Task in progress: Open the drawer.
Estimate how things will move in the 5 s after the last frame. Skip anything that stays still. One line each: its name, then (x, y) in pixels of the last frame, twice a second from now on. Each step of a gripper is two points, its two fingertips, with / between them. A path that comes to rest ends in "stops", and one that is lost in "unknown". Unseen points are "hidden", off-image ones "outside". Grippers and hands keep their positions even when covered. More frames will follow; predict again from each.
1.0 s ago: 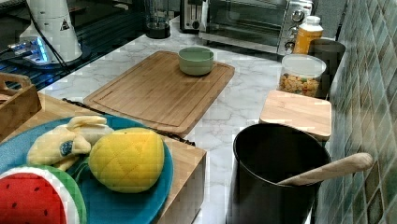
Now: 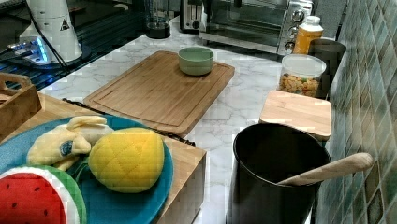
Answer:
wooden drawer with black handle: (82, 169) (82, 169) (82, 169) (82, 169) (82, 169) (82, 169) (82, 169) (82, 169) (82, 169) (82, 169) (95, 156)
black robot gripper: outside outside (160, 73)/(189, 60) (140, 91)/(169, 76) (138, 97)/(167, 84) (136, 104)/(165, 91) (127, 113)/(159, 98) (119, 122)/(153, 107) (121, 133)/(157, 117) (123, 145)/(159, 129) (135, 136)/(171, 121)

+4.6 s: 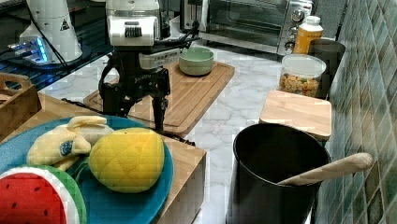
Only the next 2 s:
wooden drawer with black handle: (82, 169) (99, 153) (115, 137) (131, 124) (146, 111)
black robot gripper: (123, 148)/(159, 132) (138, 133)/(174, 119) (153, 119)/(188, 105) (166, 106)/(198, 94) (176, 95)/(205, 84)

